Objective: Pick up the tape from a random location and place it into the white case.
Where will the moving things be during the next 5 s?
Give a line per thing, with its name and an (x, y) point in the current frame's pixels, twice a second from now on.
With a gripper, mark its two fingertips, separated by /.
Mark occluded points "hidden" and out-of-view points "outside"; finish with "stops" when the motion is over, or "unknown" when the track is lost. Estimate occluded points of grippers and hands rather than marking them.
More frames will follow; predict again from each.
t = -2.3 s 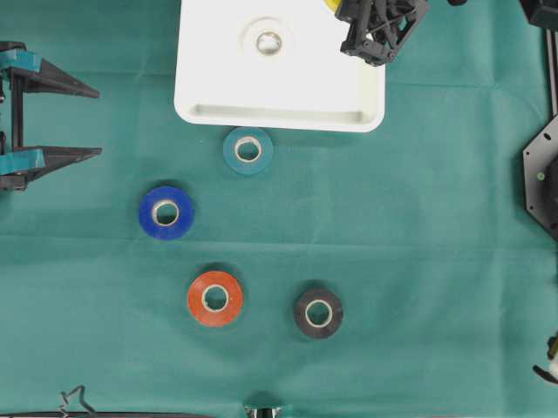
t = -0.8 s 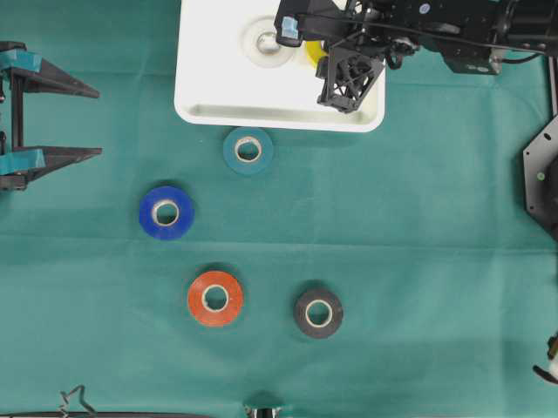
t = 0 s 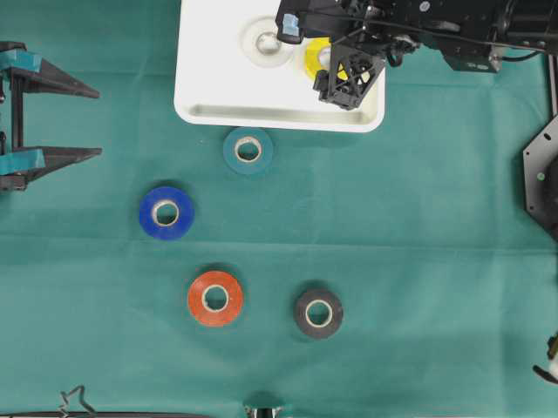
robot's left gripper: (100, 93)/(100, 160) (100, 93)/(100, 161) (99, 90)/(100, 157) (99, 90)/(100, 158) (98, 89)/(100, 157) (98, 89)/(99, 157) (98, 89)/(99, 157) (99, 90)/(99, 158) (101, 146)/(86, 213) (107, 157)/(89, 225) (181, 176)/(162, 246)
robot's right gripper: (311, 83)/(331, 34) (328, 46)/outside (325, 51)/outside (305, 142)/(316, 77) (361, 151)/(369, 81) (430, 165)/(432, 95) (430, 183)/(429, 121) stops

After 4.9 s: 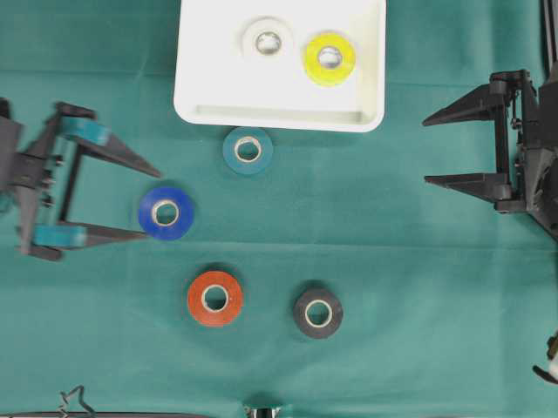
robot's left gripper: (157, 171)/(138, 240) (276, 197)/(258, 269) (346, 240)/(324, 314) (360, 253)/(337, 325) (365, 269)/(340, 336) (360, 272)/(335, 336) (359, 272)/(335, 337) (352, 272)/(329, 334) (336, 275)/(315, 329) (332, 278)/(313, 326) (322, 296)/(318, 307)

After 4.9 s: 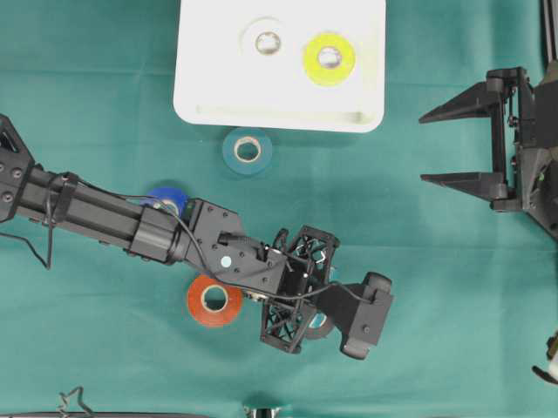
black tape roll: (316, 315) (316, 315) (315, 317) (315, 321) (315, 323) (315, 323) (307, 320) (274, 305) (224, 286) (202, 276) (204, 255)
robot's left gripper: (322, 296)/(318, 307) (321, 296)/(317, 307) (322, 296)/(317, 307) (323, 295)/(318, 308) (326, 294)/(320, 307) (326, 293)/(321, 307) (326, 293)/(321, 307) (304, 286)/(298, 299) (236, 253)/(231, 267) (202, 243)/(197, 256) (205, 235)/(200, 248)

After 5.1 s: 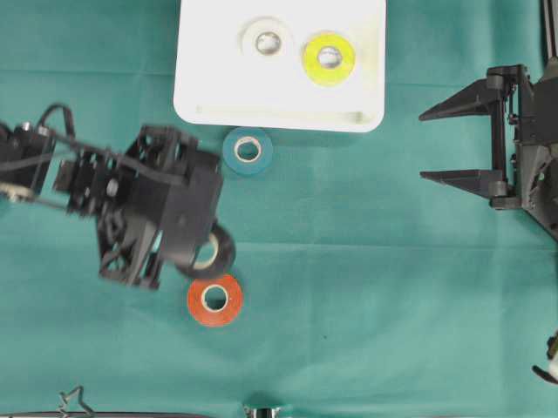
black tape roll: (206, 251) (219, 119) (221, 70) (221, 44) (221, 44) (221, 44) (217, 60) (215, 74) (214, 77) (216, 84) (221, 83)
robot's left gripper: (209, 222)/(205, 236) (221, 88)/(222, 101) (214, 24)/(218, 36) (214, 21)/(218, 33) (214, 21)/(218, 33) (214, 21)/(218, 33) (209, 36)/(212, 47) (209, 55)/(212, 65) (208, 56)/(212, 66) (206, 45)/(217, 76) (204, 35)/(219, 87)

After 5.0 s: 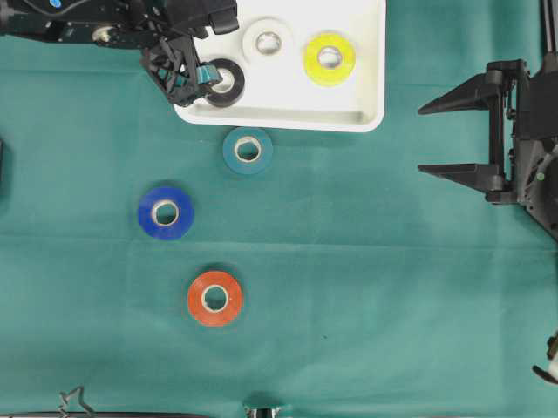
robot's left gripper: (204, 35)/(219, 87) (209, 12)/(226, 68) (212, 9)/(227, 66) (223, 70)/(228, 130) (231, 103)/(228, 165) (195, 88)/(194, 155) (141, 76)/(139, 149) (131, 97)/(127, 168) stops
robot's right gripper: (422, 172)/(424, 111) (422, 172)/(424, 111) (422, 172)/(423, 110) (421, 170)/(423, 108) (421, 170)/(423, 108) (421, 170)/(422, 107) (419, 166)/(420, 102) (417, 163)/(419, 99) (413, 163)/(415, 99) stops

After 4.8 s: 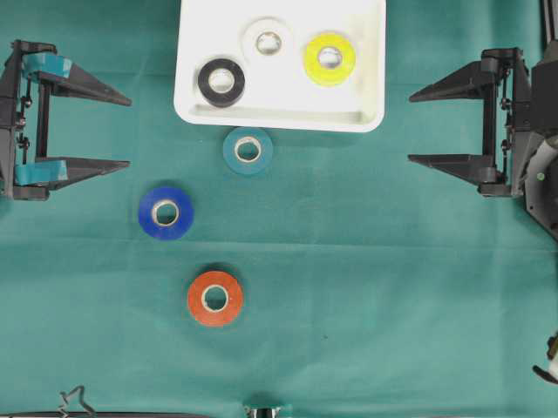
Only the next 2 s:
robot's left gripper: (132, 102)/(127, 172) (136, 99)/(131, 171) (146, 99)/(141, 171) stops
robot's right gripper: (413, 163)/(414, 99) (411, 161)/(412, 95) (410, 150)/(411, 82) stops

